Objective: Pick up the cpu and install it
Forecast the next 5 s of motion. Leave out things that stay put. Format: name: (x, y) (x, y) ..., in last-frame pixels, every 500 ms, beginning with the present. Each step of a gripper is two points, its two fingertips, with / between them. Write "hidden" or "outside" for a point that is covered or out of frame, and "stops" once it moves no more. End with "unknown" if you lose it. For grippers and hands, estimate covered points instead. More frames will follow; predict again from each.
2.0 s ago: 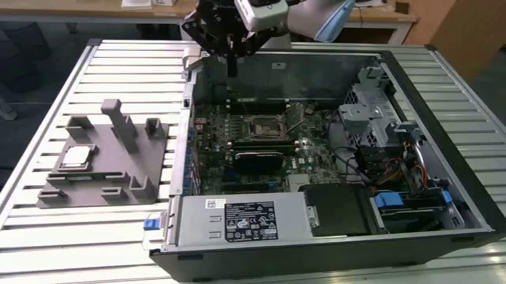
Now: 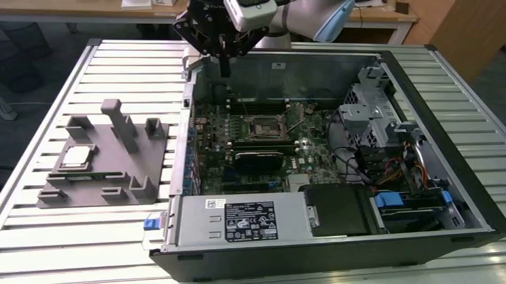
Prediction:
gripper: (226, 89)/(225, 89) (223, 90)/(223, 90) (221, 90)/(221, 90) (219, 90)/(219, 90) (218, 90)/(217, 90) (216, 90)/(216, 90) (214, 90)/(214, 90) (212, 91)/(212, 91) (211, 91)/(210, 91) stops

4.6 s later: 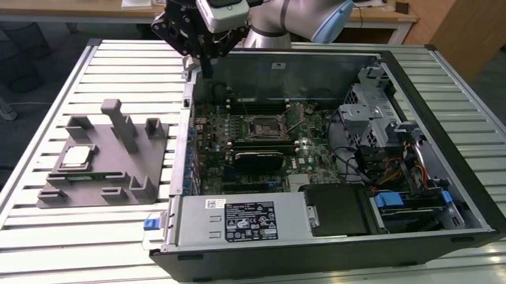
gripper: (208, 91)/(208, 91) (206, 91)/(206, 91) (204, 91)/(204, 91) (202, 91)/(202, 91) (200, 91)/(200, 91) (197, 92)/(196, 92) (194, 92)/(194, 92) (191, 92)/(191, 92) (189, 92)/(188, 92) (186, 92)/(186, 92) (184, 93)/(184, 93)

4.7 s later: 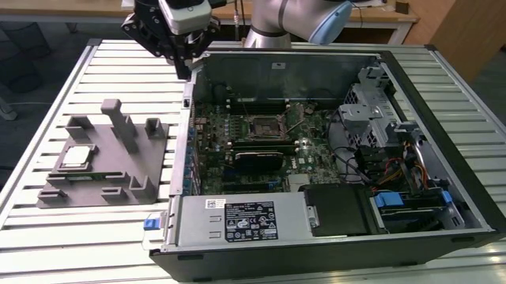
gripper: (186, 93)/(185, 93) (183, 93)/(183, 93) (181, 93)/(181, 93) (179, 93)/(178, 93) (176, 93)/(176, 93) (174, 94)/(174, 94) (171, 94)/(171, 94) (167, 94)/(167, 94) (164, 95)/(163, 95) (161, 95)/(160, 95) (157, 95)/(157, 95)

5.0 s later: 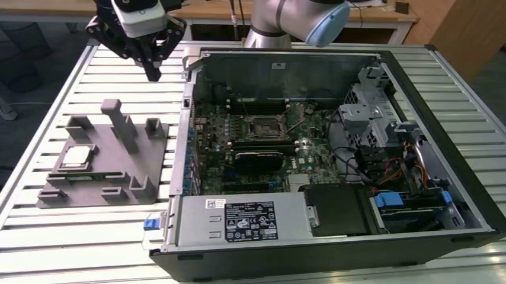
gripper: (157, 95)/(157, 95) (154, 96)/(154, 96) (151, 96)/(151, 96) (148, 96)/(148, 96) (145, 97)/(145, 97) (142, 97)/(141, 97) (138, 97)/(138, 97) (134, 98)/(134, 98) (129, 98)/(128, 98) (124, 99)/(124, 99) (120, 99)/(120, 99)

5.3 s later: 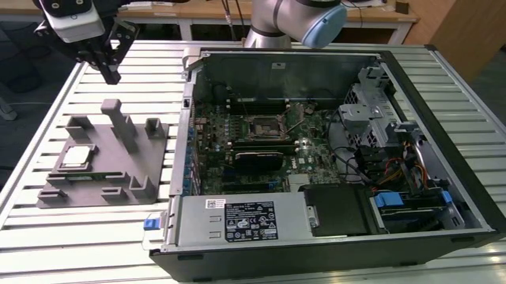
gripper: (118, 100)/(118, 100) (114, 100)/(113, 100) (110, 100)/(109, 100) (105, 101)/(105, 101) (101, 101)/(101, 101) (97, 102)/(96, 102) (91, 102)/(91, 102) (81, 103)/(80, 103) (68, 104)/(67, 104) (55, 105)/(55, 105) (46, 106)/(46, 106)

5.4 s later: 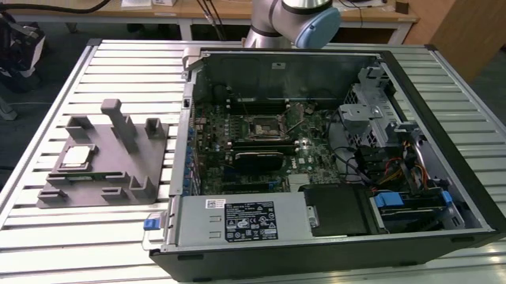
gripper: (40, 107)/(39, 107) (33, 108)/(33, 108) (29, 109)/(28, 109) (29, 110)/(29, 110) (31, 113)/(30, 113) (33, 117)/(33, 117) (39, 120)/(33, 120) (47, 122)/(29, 123) (54, 122)/(23, 125) (60, 124)/(21, 127) (62, 126)/(22, 130)

